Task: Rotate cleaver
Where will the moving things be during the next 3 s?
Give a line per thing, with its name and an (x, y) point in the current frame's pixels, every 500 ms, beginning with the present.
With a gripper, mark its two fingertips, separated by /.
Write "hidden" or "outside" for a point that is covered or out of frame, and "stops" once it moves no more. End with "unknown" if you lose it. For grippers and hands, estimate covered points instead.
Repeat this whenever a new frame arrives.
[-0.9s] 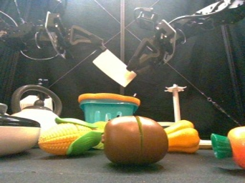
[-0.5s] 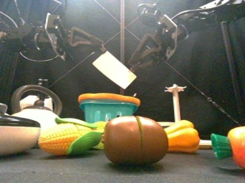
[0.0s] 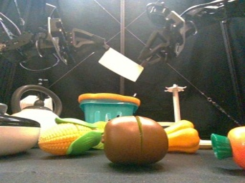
toy cleaver with white blade and dark handle: (118, 62) (124, 57) (136, 57) (141, 55) (141, 56) (142, 56) (146, 62)
robot's left gripper: (96, 41)/(95, 34) (99, 38)/(98, 31) (109, 38)/(109, 31) (113, 36)/(114, 29) (114, 36)/(114, 30) (114, 35)/(114, 28) (113, 36)/(113, 21)
robot's right gripper: (142, 50)/(143, 62) (155, 29)/(151, 44) (136, 28)/(135, 42) (126, 34)/(127, 47) (125, 39)/(125, 46) (126, 41)/(126, 45) (129, 48)/(130, 53)

